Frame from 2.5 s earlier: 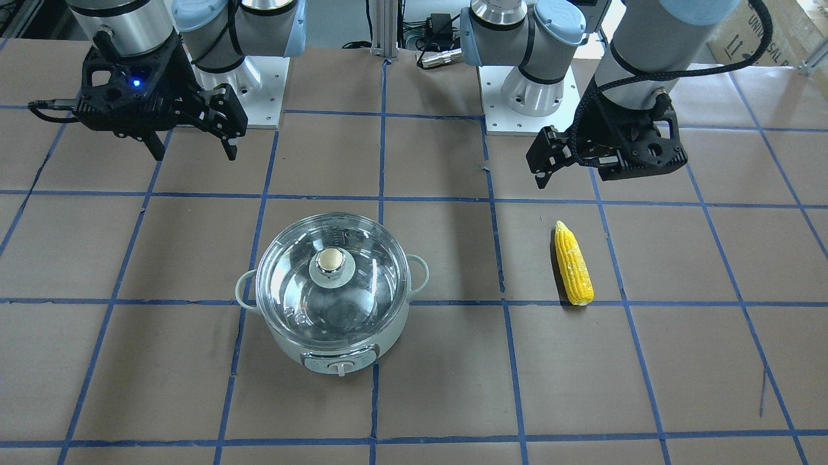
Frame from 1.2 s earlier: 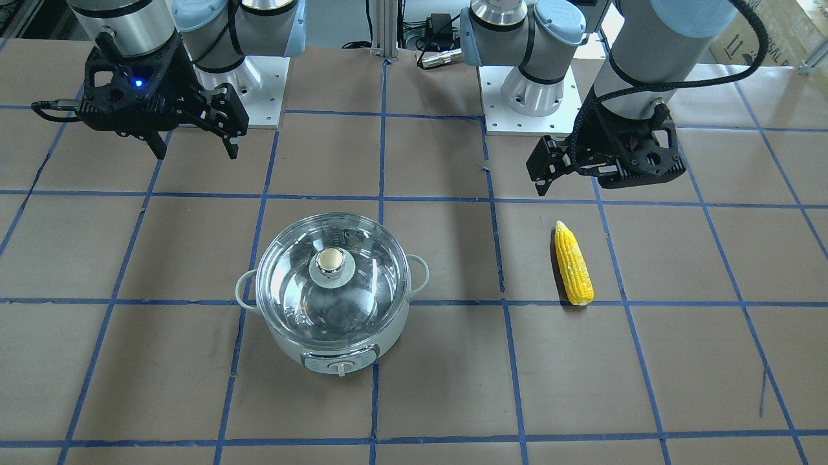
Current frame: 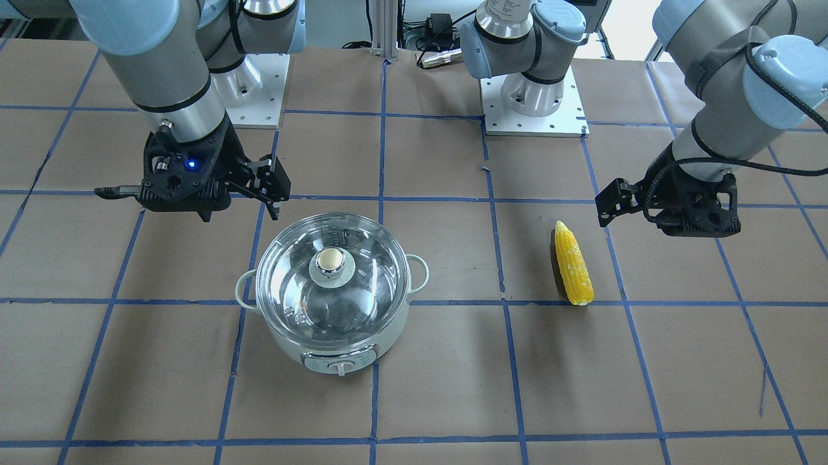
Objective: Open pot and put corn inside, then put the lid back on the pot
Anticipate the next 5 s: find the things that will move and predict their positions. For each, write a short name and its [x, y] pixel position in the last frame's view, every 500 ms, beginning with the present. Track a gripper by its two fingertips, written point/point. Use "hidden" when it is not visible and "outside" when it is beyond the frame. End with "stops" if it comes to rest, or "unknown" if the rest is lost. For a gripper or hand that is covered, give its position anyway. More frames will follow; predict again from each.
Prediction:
yellow corn cob: [572, 264] [572, 264] [572, 264] [572, 264] [572, 264] [572, 264] [572, 264] [572, 264] [573, 264] [573, 255] [574, 236]
robot's left gripper: [654, 224]/[603, 223] [641, 247]/[592, 247] [623, 256]/[579, 263] [606, 267]/[565, 275] [595, 271]/[555, 278] [599, 273]/[558, 280] [604, 273]/[563, 280] [599, 272]/[558, 279] [596, 274]/[559, 280] [584, 277]/[567, 280] [603, 264]/[592, 266]
robot's right gripper: [273, 217]/[211, 217] [299, 231]/[237, 231] [328, 223]/[269, 221] [346, 239]/[289, 236] [360, 259]/[302, 257] [361, 266]/[304, 268] [360, 265]/[305, 269] [357, 264]/[307, 268] [348, 264]/[314, 267] stops

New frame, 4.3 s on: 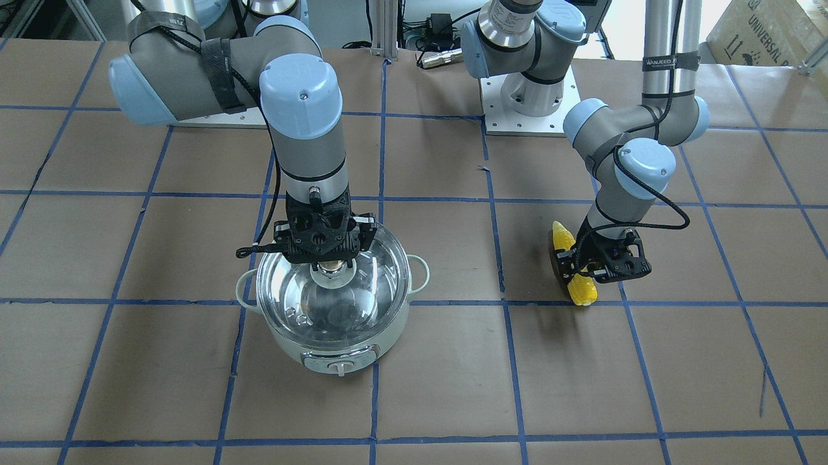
glass pot lid with knob: [331, 274] [329, 274] [327, 274] [311, 264] [255, 222] [203, 175] [194, 167] [198, 170] stops
yellow corn cob: [573, 264] [574, 245] [574, 227] [569, 212] [548, 209] [516, 210] [466, 227] [412, 248] [358, 270] [341, 281] [337, 290]
robot's left gripper: [588, 276]/[563, 280] [588, 277]/[576, 279] [611, 243]/[600, 245] [575, 229]/[562, 232] [561, 228]/[549, 231] [531, 227]/[520, 231] [460, 224]/[448, 227] [397, 242]/[384, 246] [357, 272]/[343, 275] [347, 286]/[334, 288] [341, 301]/[327, 303]
robot's right gripper: [346, 265]/[315, 268] [347, 265]/[310, 268] [343, 267]/[312, 270] [332, 252]/[300, 255] [261, 202]/[224, 203] [199, 151]/[162, 150] [197, 131]/[161, 130] [197, 141]/[160, 140] [205, 155]/[169, 154] [218, 153]/[182, 153] [213, 153]/[176, 153]

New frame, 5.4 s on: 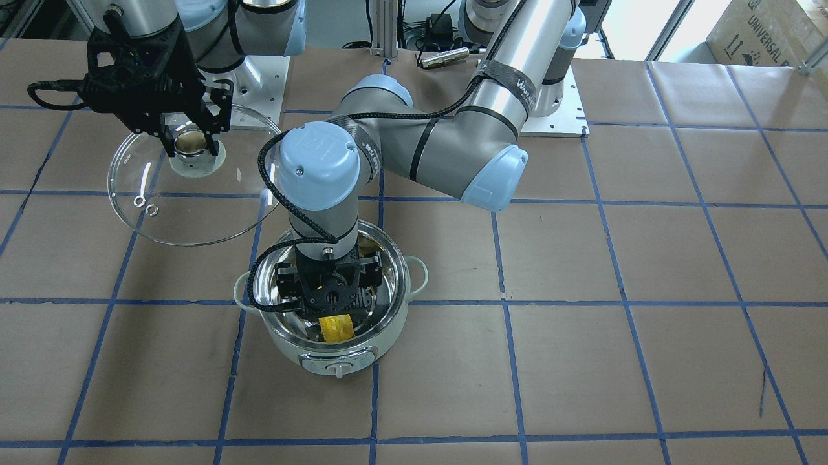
glass pot lid with knob: [201, 174] [203, 174] [224, 185] [267, 221] [296, 254] [310, 267] [319, 271] [327, 274] stops
robot's left gripper: [357, 296]/[311, 303] [379, 291]/[322, 294] [487, 255]/[429, 254] [583, 208]/[530, 216] [613, 206]/[561, 215] [623, 206]/[571, 215] [632, 191]/[578, 199] [629, 194]/[575, 203] [619, 196]/[566, 205] [600, 194]/[548, 204] [593, 200]/[540, 210]
robot's right gripper: [213, 153]/[176, 154] [216, 153]/[179, 153] [232, 160]/[195, 161] [286, 197]/[252, 198] [305, 241]/[272, 242] [329, 255]/[297, 255] [333, 261]/[302, 261] [342, 262]/[311, 262] stops

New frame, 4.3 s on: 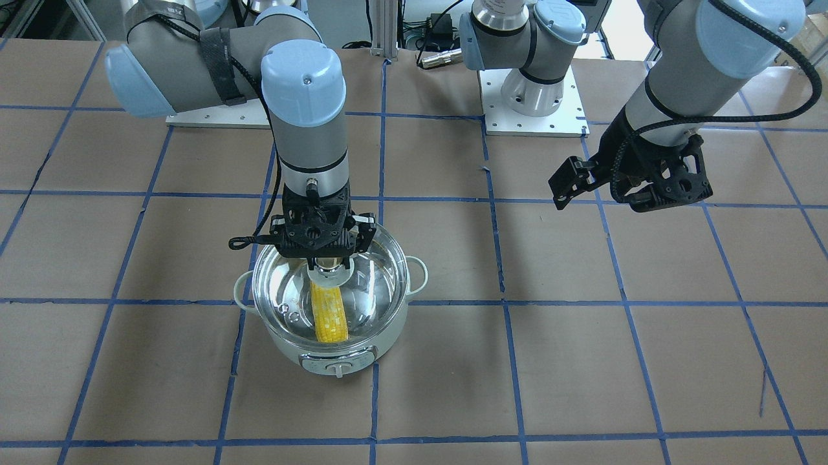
robot's left gripper: [611, 195]/[559, 205] [592, 196]/[539, 205] [593, 201]/[540, 211] [593, 201]/[540, 210] [593, 201]/[540, 210] [594, 201]/[541, 211] stops
robot's right gripper: [343, 266]/[312, 267] [343, 267]/[312, 267] [342, 266]/[311, 266] [342, 267]/[311, 267] [343, 266]/[310, 266] [350, 265]/[299, 266] [325, 263]/[262, 264] [259, 212]/[194, 209] [223, 179]/[155, 173] [223, 177]/[156, 171] [224, 172]/[158, 165]

